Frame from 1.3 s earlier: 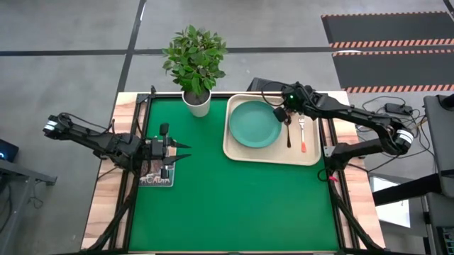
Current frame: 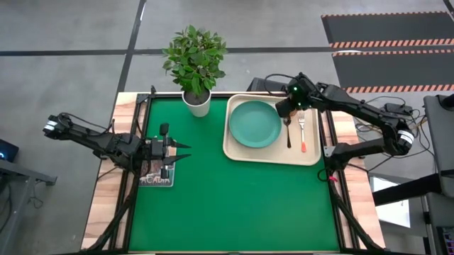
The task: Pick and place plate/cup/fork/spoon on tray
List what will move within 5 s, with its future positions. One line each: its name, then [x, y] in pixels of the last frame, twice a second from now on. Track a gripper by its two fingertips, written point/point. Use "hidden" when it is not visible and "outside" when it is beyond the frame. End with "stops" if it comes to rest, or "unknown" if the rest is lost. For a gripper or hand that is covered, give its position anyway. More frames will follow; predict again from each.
robot's left gripper: [191, 148]/[191, 153] [191, 148]/[191, 153] [191, 148]/[191, 153] [191, 148]/[191, 153] [191, 148]/[191, 153] [191, 148]/[191, 154] [191, 152]/[191, 157] [181, 149]/[181, 154] [172, 150]/[172, 150] [176, 157]/[176, 157] [178, 152]/[178, 152]
robot's right gripper: [284, 102]/[288, 100] [294, 108]/[294, 108] [296, 105]/[296, 105] [297, 105]/[297, 105] [286, 115]/[286, 115] [264, 156]/[264, 156] [279, 153]/[279, 153] [289, 147]/[289, 147] [293, 142]/[293, 142] [292, 145]/[292, 145] [290, 148]/[290, 148]

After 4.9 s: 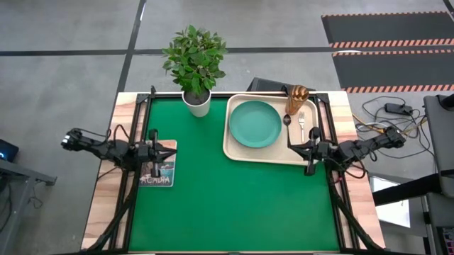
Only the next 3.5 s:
robot's left gripper: [178, 153]/[178, 153] [179, 153]/[179, 153] [180, 155]/[180, 155] [182, 156]/[182, 156] [183, 157]/[183, 157] stops

